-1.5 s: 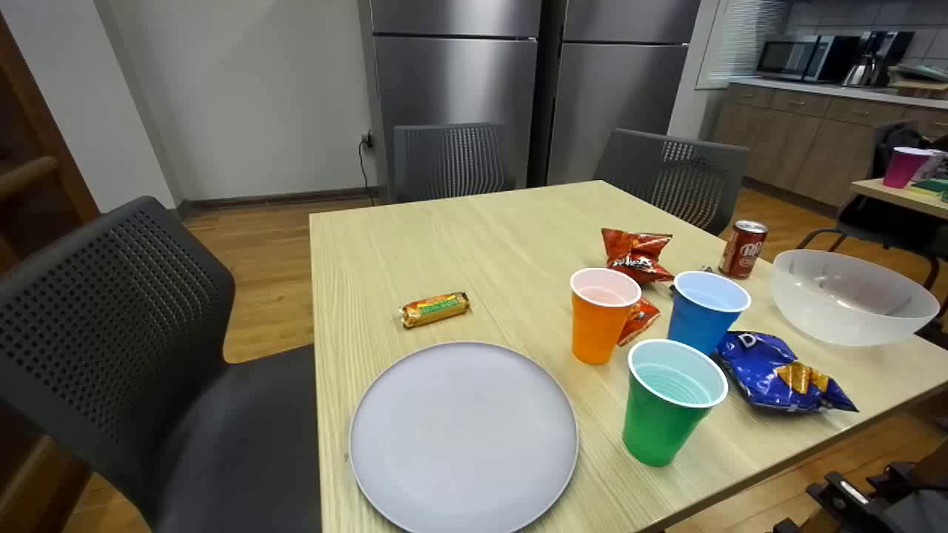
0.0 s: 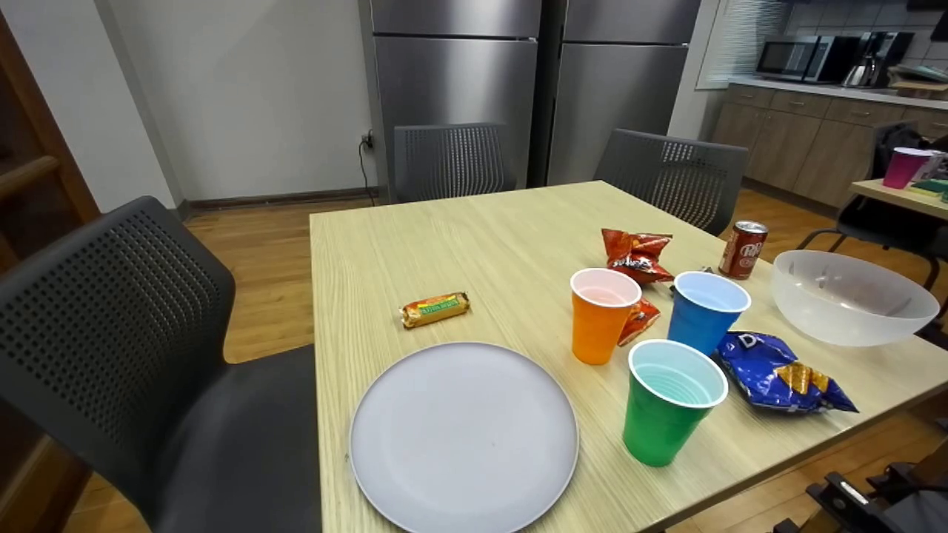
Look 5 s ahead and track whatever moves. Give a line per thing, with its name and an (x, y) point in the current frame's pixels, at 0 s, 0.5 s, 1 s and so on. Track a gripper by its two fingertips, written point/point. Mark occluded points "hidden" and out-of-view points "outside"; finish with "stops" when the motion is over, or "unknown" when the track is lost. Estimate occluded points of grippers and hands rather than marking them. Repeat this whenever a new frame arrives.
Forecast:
gripper: (941, 38)/(931, 11) (864, 87)/(839, 72) (825, 155)/(782, 158) (801, 221)/(741, 231) (776, 269)/(705, 286) (771, 295)/(698, 314) (768, 299)/(697, 324) (740, 321)/(673, 350) (711, 347)/(646, 375) (695, 369)/(630, 398) (686, 383)/(622, 411)

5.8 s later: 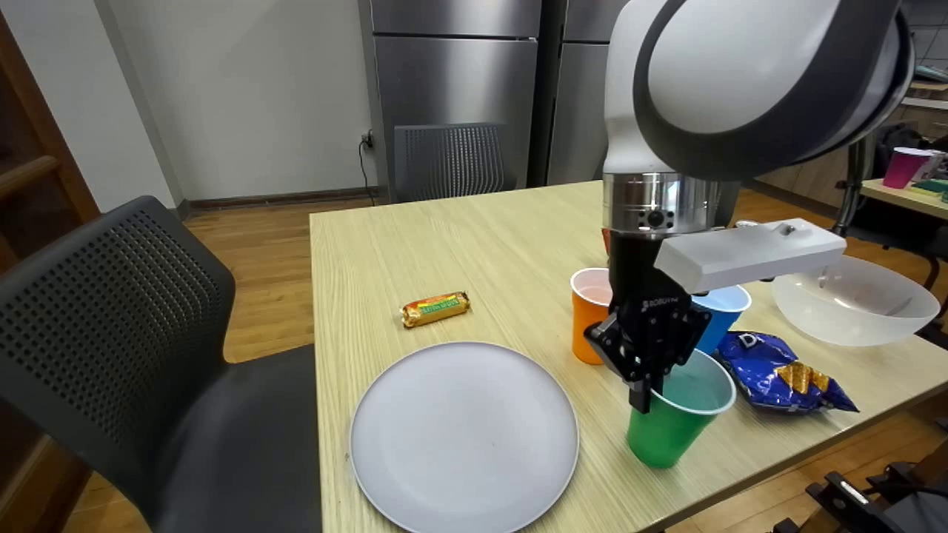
green plastic cup: (675, 406) (662, 399) (648, 390) (627, 363) (587, 351) (539, 348) (492, 357) (452, 371) (430, 379) (416, 384) (410, 385)
gripper: (649, 404)/(640, 407) (643, 398)/(639, 400) (630, 380)/(626, 381) (610, 353)/(606, 355) (568, 343)/(564, 345) (519, 344)/(515, 346) (469, 354)/(466, 357) (425, 371)/(421, 375) (406, 380)/(402, 384) (396, 379)/(385, 389) (398, 345)/(352, 384)

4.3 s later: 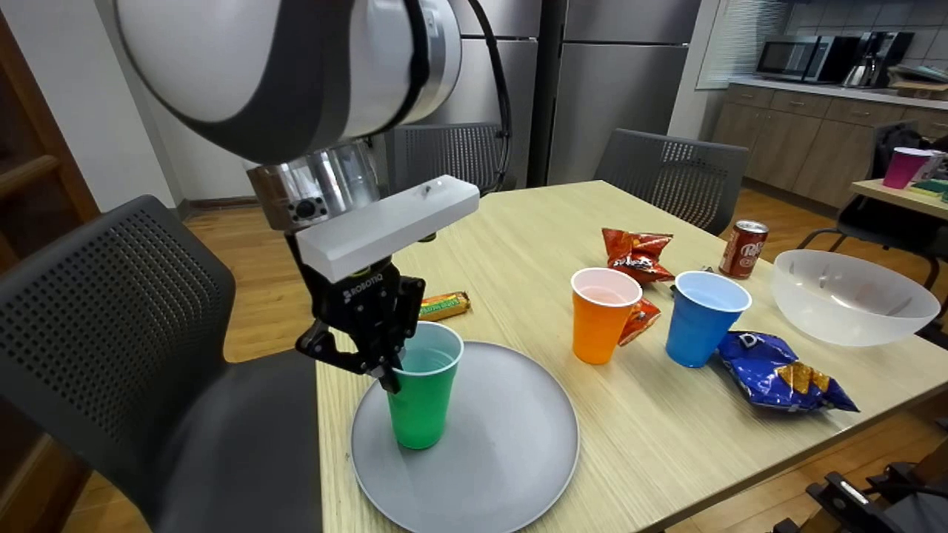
gripper: (396, 384)/(393, 388) (400, 362)/(370, 389) (396, 320)/(331, 371) (409, 279)/(344, 324) (483, 244)/(429, 280) (553, 237)/(508, 264) (582, 242)/(538, 266) (580, 240)/(535, 263) (579, 242)/(530, 262) (585, 256)/(535, 275) (584, 273)/(535, 292)

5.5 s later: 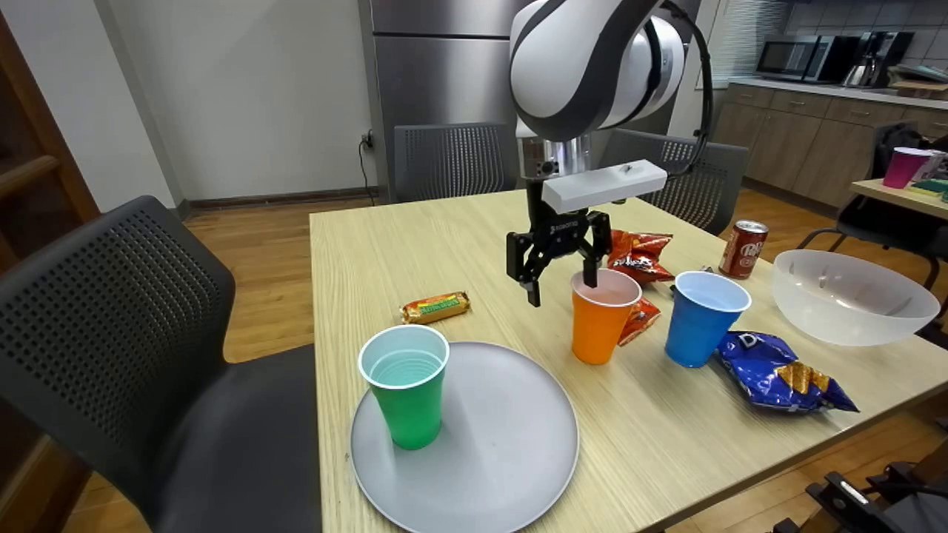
orange plastic cup: (601, 314) (596, 309) (584, 301) (571, 294) (558, 288) (543, 291) (525, 304) (506, 316) (493, 326) (488, 332) (483, 332)
gripper: (586, 286)/(537, 305) (576, 296)/(546, 308) (562, 298)/(559, 300) (558, 288)/(555, 288) (541, 271)/(538, 272) (519, 277)/(516, 278) (502, 292)/(500, 294) (483, 306)/(480, 307) (470, 319)/(467, 320) (469, 317)/(455, 324) (471, 293)/(424, 315)

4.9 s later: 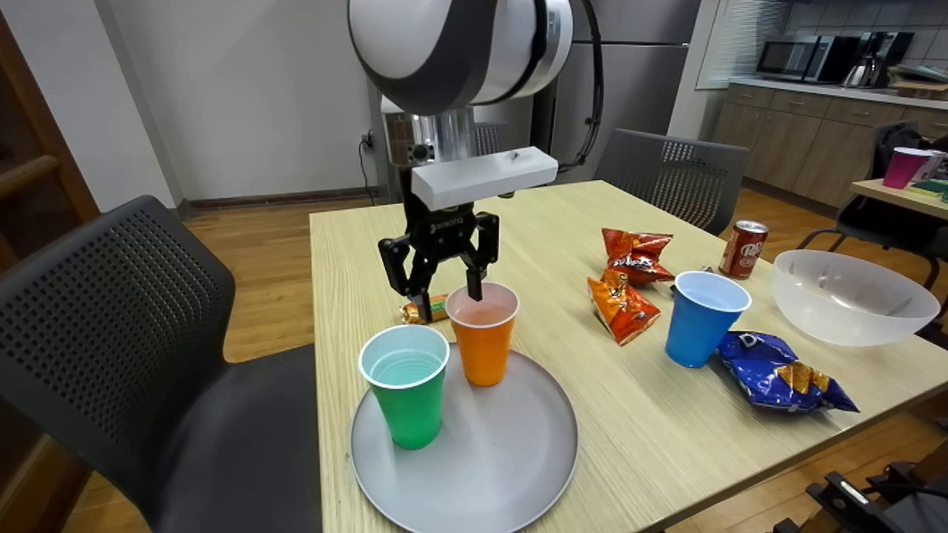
gripper: (471, 298)/(428, 318) (469, 252)/(409, 274) (495, 217)/(435, 231) (542, 199)/(487, 208) (591, 198)/(541, 205) (633, 214)/(588, 221) (670, 230)/(625, 239) (705, 252)/(660, 265) (735, 277)/(692, 294) (737, 285)/(694, 302) (727, 294)/(685, 312)

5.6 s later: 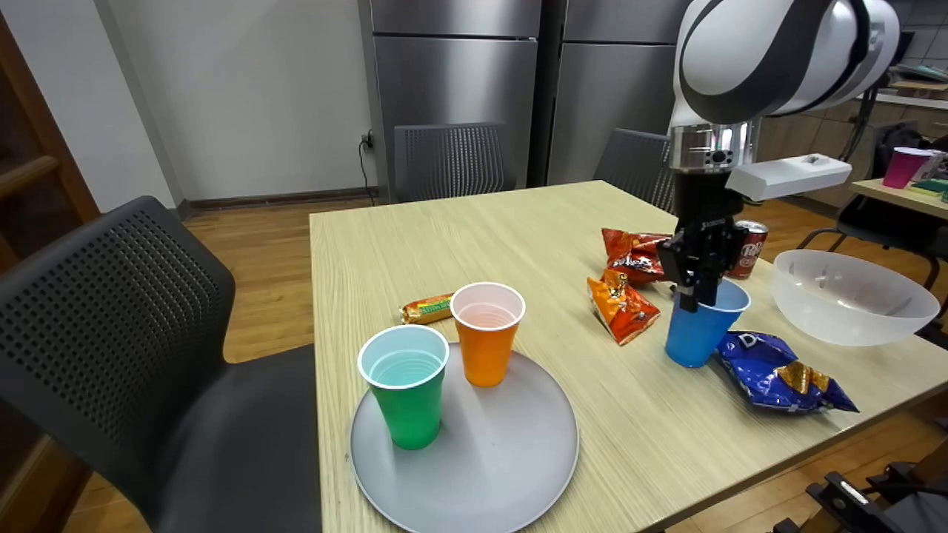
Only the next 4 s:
blue plastic cup: (704, 317) (700, 315) (688, 312) (668, 313) (647, 329) (625, 345) (605, 358) (583, 372) (555, 386)
gripper: (705, 303)/(689, 310) (693, 300)/(691, 300) (687, 295)/(686, 296) (668, 291)/(667, 292) (646, 306)/(645, 308) (625, 327)/(624, 330) (605, 343)/(605, 345) (586, 362)/(586, 365) (558, 379)/(558, 382)

